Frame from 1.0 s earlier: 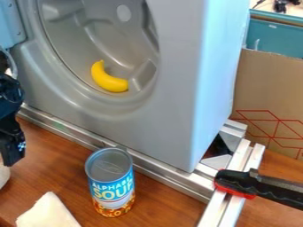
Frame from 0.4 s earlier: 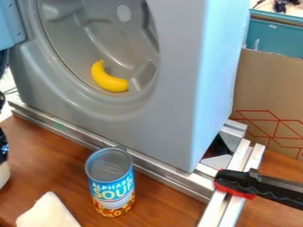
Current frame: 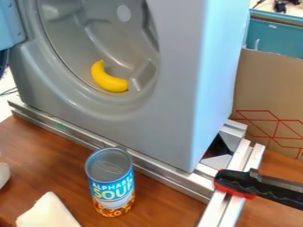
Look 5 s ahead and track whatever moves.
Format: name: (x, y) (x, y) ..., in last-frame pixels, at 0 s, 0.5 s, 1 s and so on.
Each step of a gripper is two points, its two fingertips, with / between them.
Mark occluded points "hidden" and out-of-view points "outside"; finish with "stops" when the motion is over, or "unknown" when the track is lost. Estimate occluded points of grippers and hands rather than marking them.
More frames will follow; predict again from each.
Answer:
white and beige soft toy: (1, 175) (1, 174) (1, 174) (1, 173) (10, 131) (51, 122) (101, 147) (131, 181) (138, 201) hidden hidden
black robot gripper: outside outside outside (0, 186)/(0, 177) (9, 148)/(1, 139) (48, 140)/(36, 130) (95, 166)/(84, 154) (124, 202)/(114, 189) (131, 222)/(122, 209) outside outside

